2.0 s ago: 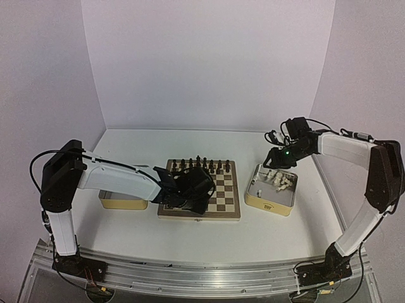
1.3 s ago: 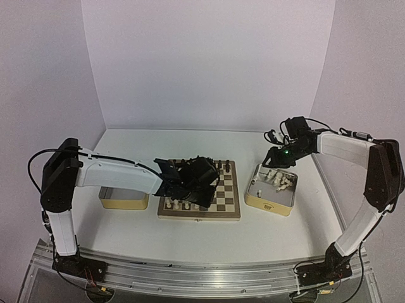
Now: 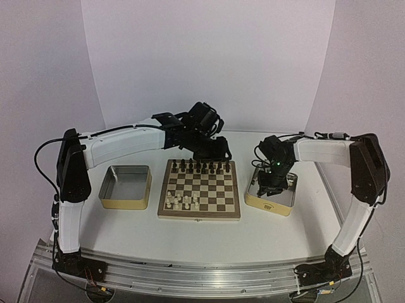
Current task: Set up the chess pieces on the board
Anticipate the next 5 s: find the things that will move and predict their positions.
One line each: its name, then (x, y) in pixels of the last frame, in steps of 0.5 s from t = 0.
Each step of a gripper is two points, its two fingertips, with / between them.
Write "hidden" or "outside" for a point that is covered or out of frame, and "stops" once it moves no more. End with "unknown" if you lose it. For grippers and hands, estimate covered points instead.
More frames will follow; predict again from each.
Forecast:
white pawn: (259, 193) hidden hidden hidden hidden hidden hidden (254, 177) (249, 176) (247, 173) (247, 172)
robot's left gripper: (220, 158)/(230, 158) (220, 158)/(230, 158) (220, 159)/(230, 158) (210, 160)/(218, 157) (214, 162)/(223, 156) (234, 177)/(242, 170) (243, 173)/(250, 164) (244, 177)/(250, 168) (245, 175)/(251, 166) (248, 170)/(250, 167) (248, 170)/(249, 167)
robot's right gripper: (261, 194)/(268, 194) (258, 195)/(264, 195) (260, 192)/(262, 192) (265, 178)/(267, 178) (252, 173)/(253, 173) (264, 184)/(265, 184) (261, 180)/(262, 179) (255, 174)/(256, 174) (249, 174)/(250, 174) stops

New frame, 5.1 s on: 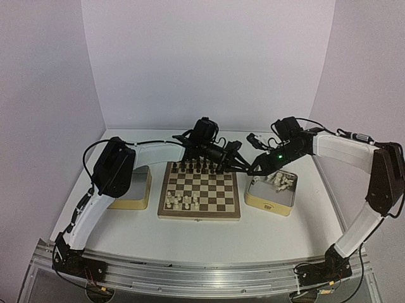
white pawn: (247, 172) (244, 168) (239, 159) (237, 154) (237, 151) (236, 148) (236, 146) (235, 145) (234, 144) (229, 161) (219, 179)
robot's left gripper: (248, 170)/(249, 167) (245, 173)/(247, 171) (237, 164)/(238, 161) (235, 148)/(235, 146) (234, 150)/(235, 147) (235, 147)/(236, 145) (235, 146)/(235, 143) (234, 145)/(234, 142) (216, 142)/(220, 134) (186, 117)/(192, 111) (174, 119)/(181, 114)
robot's right gripper: (248, 173)/(250, 172) (246, 173)/(251, 171) (249, 154)/(254, 154) (247, 153)/(251, 156) (243, 147)/(245, 152) (239, 150)/(240, 154) (238, 148)/(238, 151) (237, 148)/(237, 149) (235, 147)/(236, 148) (232, 166)/(234, 167) (221, 176)/(223, 176)

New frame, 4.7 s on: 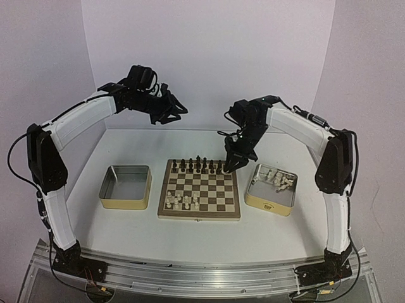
white pawn: (225, 172) (215, 186) (210, 191) (206, 197) (206, 198) (205, 199) (205, 199) (205, 199) (204, 198) (207, 198) (216, 199)
robot's left gripper: (181, 118)/(187, 112) (163, 117)/(170, 112) (153, 113)/(160, 109) stops
robot's right gripper: (226, 171)/(228, 171) (215, 185)/(217, 185) (207, 194)/(209, 194) (205, 198)/(207, 198) (205, 198)/(207, 198) (205, 199)/(207, 199) (205, 200)/(207, 200) (204, 200)/(207, 200) (203, 198)/(206, 198) (205, 198)/(207, 198) (217, 199)/(219, 199)

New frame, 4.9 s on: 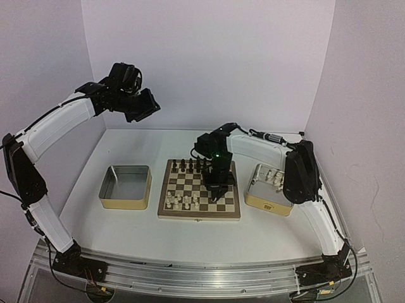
robot's right gripper: (214, 199)/(216, 199) (220, 198)/(222, 198) (220, 199)/(222, 199) (220, 200)/(224, 200) (217, 195)/(225, 194) (221, 198)/(231, 197) (219, 198)/(228, 197) (217, 198)/(224, 197) (217, 199)/(222, 198) (219, 201)/(221, 200) (213, 191)/(215, 191)

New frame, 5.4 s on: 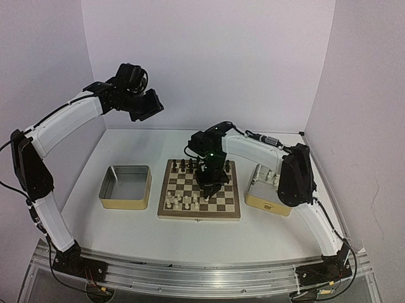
white king: (277, 179) (277, 179) (277, 179) (277, 179) (277, 179) (277, 179) (276, 178) (276, 178) (275, 174) (265, 169) (226, 176)
robot's left gripper: (155, 113)/(162, 109) (155, 113)/(162, 109) (155, 113)/(162, 109) (155, 113)/(162, 109) (157, 114)/(164, 110) (186, 130)/(194, 128) (199, 136)/(207, 134) (199, 134)/(207, 132) (199, 133)/(207, 131) (194, 134)/(202, 132) (163, 132)/(170, 128)
robot's right gripper: (207, 197)/(209, 197) (206, 198)/(207, 198) (204, 198)/(208, 198) (202, 197)/(208, 196) (211, 179)/(218, 179) (278, 176)/(285, 176) (277, 177)/(285, 178) (273, 174)/(279, 175) (274, 174)/(277, 174) (270, 164)/(273, 164) (221, 175)/(224, 175)

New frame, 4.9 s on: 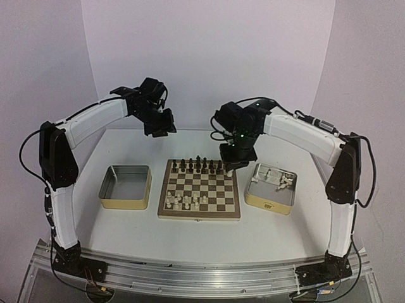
white king: (230, 171) (210, 195) (205, 201) stops
robot's left gripper: (168, 135)/(176, 132) (158, 125)/(165, 122) (158, 125)/(165, 122) (158, 125)/(165, 122) (158, 125)/(165, 122) (158, 125)/(165, 122) (158, 127)/(165, 124) (158, 127)/(166, 123) (162, 125)/(169, 122) (207, 133)/(214, 130) (211, 138)/(219, 135)
robot's right gripper: (230, 168)/(233, 168) (205, 197)/(209, 196) (202, 199)/(205, 198) (202, 199)/(205, 198) (202, 201)/(205, 200) (203, 202)/(206, 201) (201, 203)/(207, 201) (200, 201)/(207, 199) (203, 185)/(211, 182) (264, 167)/(272, 168) (258, 179)/(263, 176)

